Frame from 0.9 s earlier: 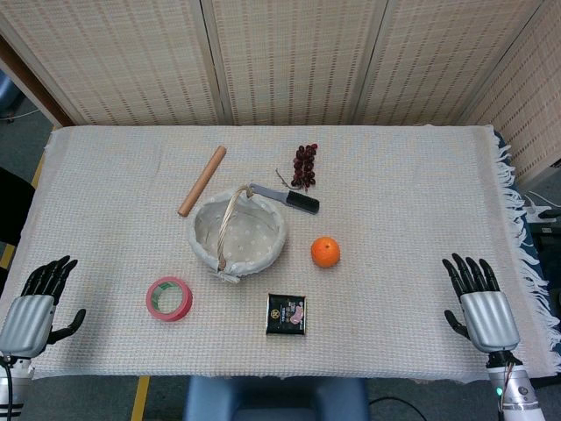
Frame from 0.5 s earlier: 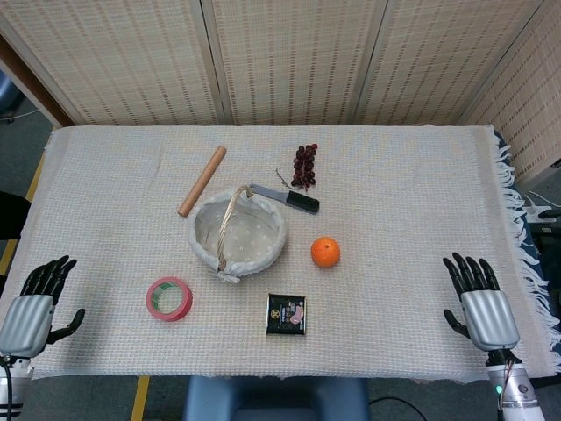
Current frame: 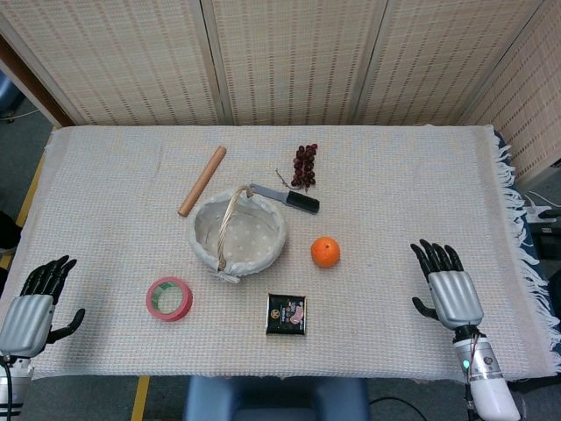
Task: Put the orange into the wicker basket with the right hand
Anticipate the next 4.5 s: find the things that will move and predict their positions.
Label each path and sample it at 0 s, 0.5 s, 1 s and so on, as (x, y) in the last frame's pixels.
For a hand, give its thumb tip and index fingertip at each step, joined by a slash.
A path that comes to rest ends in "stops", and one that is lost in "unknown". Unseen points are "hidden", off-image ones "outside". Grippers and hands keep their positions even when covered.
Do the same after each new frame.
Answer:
orange: (325, 252) (325, 252) (325, 252) (323, 252) (320, 248) (303, 225) (281, 229) (266, 230) (248, 230) (224, 232)
right robot hand: (414, 298)/(412, 245) (358, 282)/(356, 232) (324, 271)/(321, 223) (318, 272)/(317, 225) (310, 262)/(312, 218) (292, 240)/(293, 203) (271, 244)/(271, 209) (256, 246)/(256, 205) (257, 247)/(255, 194) (260, 250)/(258, 194)

